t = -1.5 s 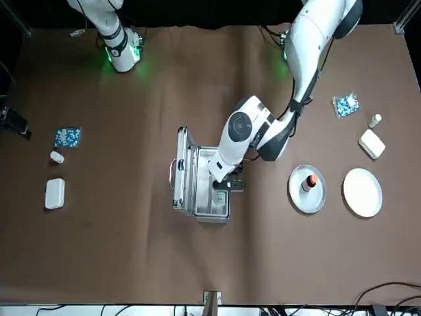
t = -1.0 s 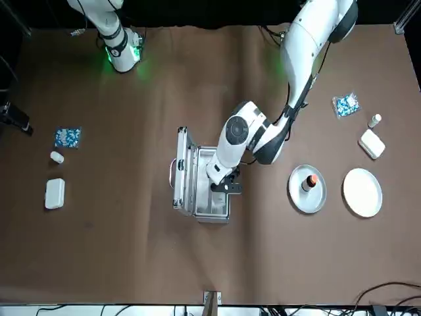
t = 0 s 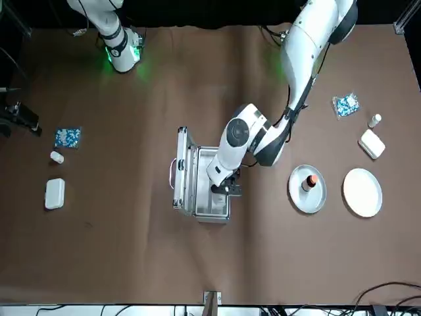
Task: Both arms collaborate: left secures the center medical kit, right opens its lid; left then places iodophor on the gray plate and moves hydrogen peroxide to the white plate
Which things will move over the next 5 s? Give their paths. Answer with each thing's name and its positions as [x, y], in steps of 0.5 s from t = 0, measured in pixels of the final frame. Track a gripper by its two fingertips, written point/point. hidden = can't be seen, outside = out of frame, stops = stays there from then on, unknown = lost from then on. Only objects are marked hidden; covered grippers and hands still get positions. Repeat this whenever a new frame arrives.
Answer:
white bottle with green label: [220, 196] [220, 196] [220, 196] [220, 196] [221, 195] [223, 194] [235, 193] [252, 186] [288, 180] [320, 179] [342, 177]
right gripper: [216, 191]/[225, 191] [216, 192]/[225, 192] [216, 192]/[225, 192] [217, 192]/[225, 192] [217, 192]/[225, 192] [218, 190]/[226, 190] [229, 184]/[237, 186] [245, 175]/[252, 177] [283, 168]/[286, 174] [315, 169]/[314, 174] [338, 166]/[336, 171]

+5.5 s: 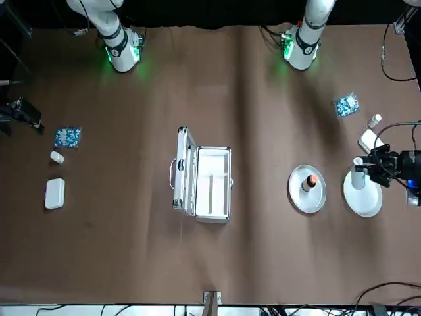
white bottle with green label: [358, 174] [361, 171] [363, 171] [368, 178] [373, 184] [370, 185] [368, 187] [368, 188] [368, 188] [368, 188] hidden
left gripper: [41, 134]/[44, 128] [43, 130]/[46, 125] [46, 125]/[49, 120] [47, 125]/[50, 120] [48, 125]/[51, 120] [49, 125]/[52, 119] [51, 124]/[54, 119] [51, 124]/[53, 119] [48, 124]/[51, 119] [45, 124]/[48, 119] [42, 124]/[45, 119]
right gripper: [358, 164]/[355, 169] [365, 157]/[363, 169] [368, 159]/[366, 171] [372, 168]/[373, 179] [375, 176]/[379, 187] [372, 177]/[376, 188] [368, 177]/[375, 190] [371, 173]/[382, 193] [367, 170]/[377, 195] [347, 172]/[349, 196] [331, 176]/[333, 194]

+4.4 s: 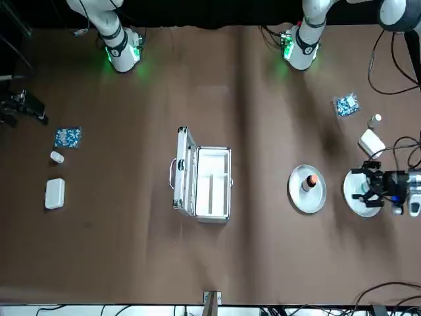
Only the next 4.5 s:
left gripper: [45, 124]/[48, 119] [43, 124]/[45, 119] [40, 123]/[43, 118] [38, 123]/[41, 118] stops
right gripper: [351, 171]/[353, 197] [335, 175]/[336, 195] [319, 179]/[320, 193] [309, 180]/[309, 188] [322, 166]/[323, 175] [335, 152]/[336, 162] [341, 142]/[342, 151] [341, 139]/[342, 148] [342, 140]/[343, 149] [345, 141]/[347, 149]

